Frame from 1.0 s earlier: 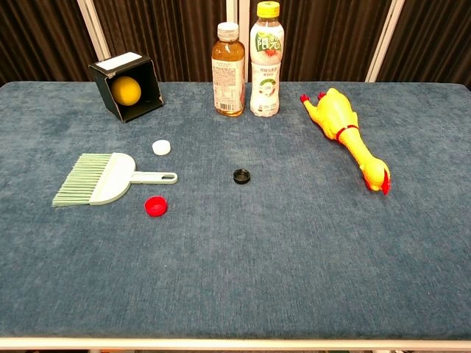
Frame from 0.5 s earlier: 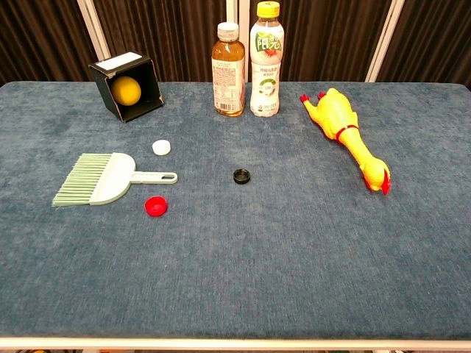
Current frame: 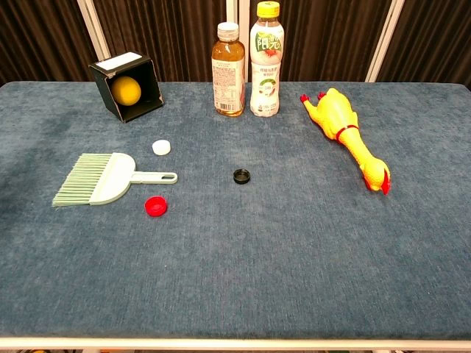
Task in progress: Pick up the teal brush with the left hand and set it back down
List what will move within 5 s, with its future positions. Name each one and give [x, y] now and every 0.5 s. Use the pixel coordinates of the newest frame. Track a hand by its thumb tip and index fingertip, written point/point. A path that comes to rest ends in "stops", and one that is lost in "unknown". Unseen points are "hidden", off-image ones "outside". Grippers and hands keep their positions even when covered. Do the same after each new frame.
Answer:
teal hand brush: [107, 179] [107, 179] [107, 179] [107, 179] [107, 179] [104, 181] [99, 151] [124, 129] [156, 137] [206, 148] [235, 150]
left robot hand: outside [89, 152]/[111, 119] [135, 180]/[156, 150] [140, 186]/[159, 161] [140, 190]/[157, 171] [142, 190]/[157, 175] [135, 154]/[149, 137] [152, 115]/[159, 99] [181, 122]/[187, 108] [235, 134]/[243, 118] [265, 133]/[274, 116]

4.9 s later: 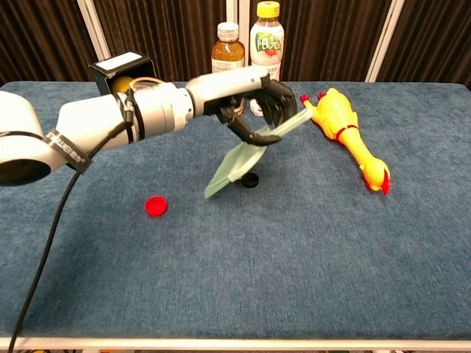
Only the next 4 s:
teal hand brush: [247, 154] [186, 133] [123, 164] [166, 188] [212, 173] [251, 154] [202, 130] [112, 162] [126, 186]
red bottle cap: [155, 206] [155, 206] [155, 206] hidden hidden hidden [233, 181] stops
left robot hand: [278, 138]/[288, 122] [213, 110]/[217, 94] [150, 138]/[155, 118] [196, 163]/[195, 143] [244, 149]/[243, 131] [284, 130]/[285, 111] [237, 111]/[243, 91] [148, 156]/[164, 130] [133, 147]/[162, 86]

